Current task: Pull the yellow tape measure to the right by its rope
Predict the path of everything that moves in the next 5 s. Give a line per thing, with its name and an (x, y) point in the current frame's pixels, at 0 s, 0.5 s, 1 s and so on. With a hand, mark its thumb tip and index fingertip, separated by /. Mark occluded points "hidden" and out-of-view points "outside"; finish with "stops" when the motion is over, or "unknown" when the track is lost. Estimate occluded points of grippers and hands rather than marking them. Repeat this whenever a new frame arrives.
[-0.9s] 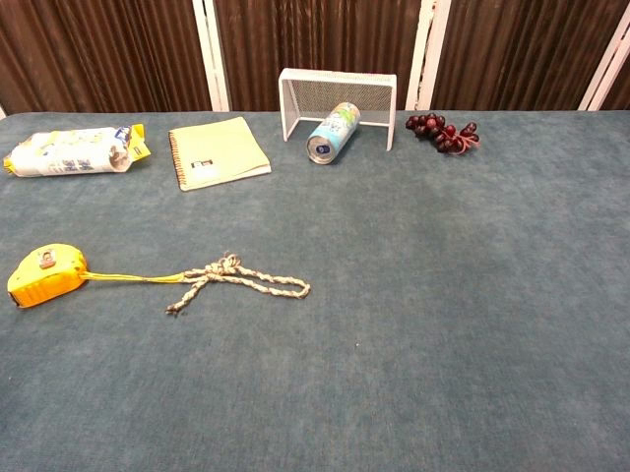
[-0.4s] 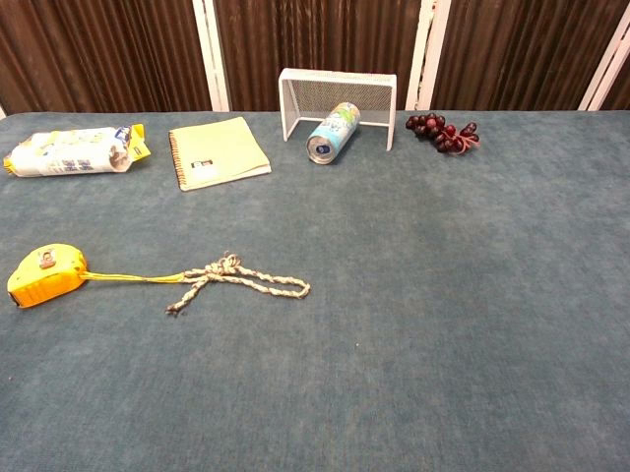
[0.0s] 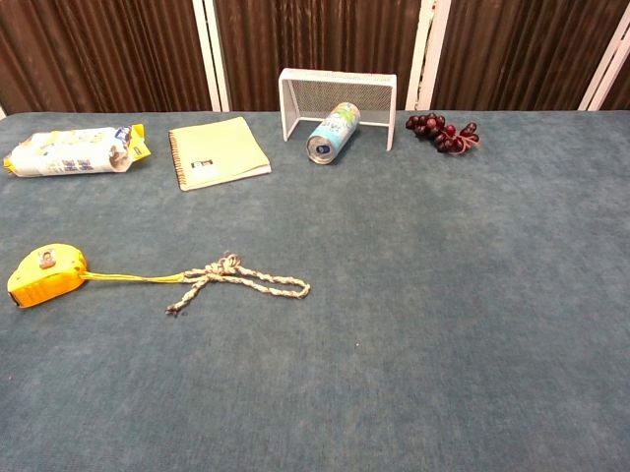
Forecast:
yellow tape measure: (47, 274) (47, 274) (47, 274) (47, 274) (47, 274) (47, 274) (47, 274) (52, 275) (122, 276) (318, 270) (486, 277)
knotted beige rope: (236, 278) (236, 278) (236, 278) (236, 278) (236, 278) (236, 278) (236, 278) (243, 279) (311, 245) (529, 209) hidden
silver and black robot hand: outside (563, 260)/(532, 224) (416, 272)/(403, 250) (370, 299)/(357, 275) (336, 308)/(323, 285) (316, 314)/(305, 292) (303, 306)/(295, 286) (315, 289)/(313, 282) (387, 239)/(382, 232) (615, 187)/(611, 179) outside

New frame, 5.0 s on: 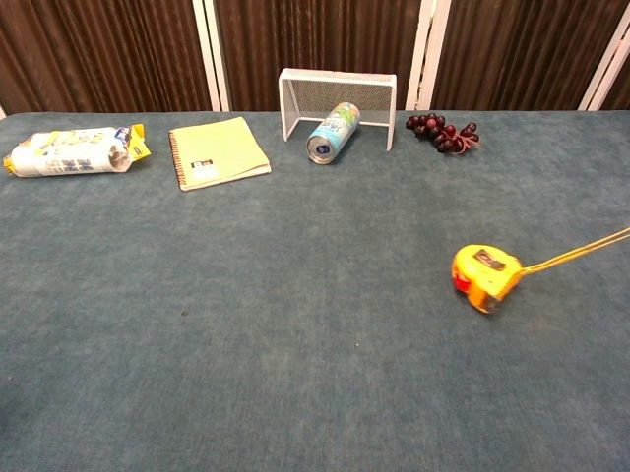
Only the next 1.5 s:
yellow tape measure: (486, 277) (519, 278) stops

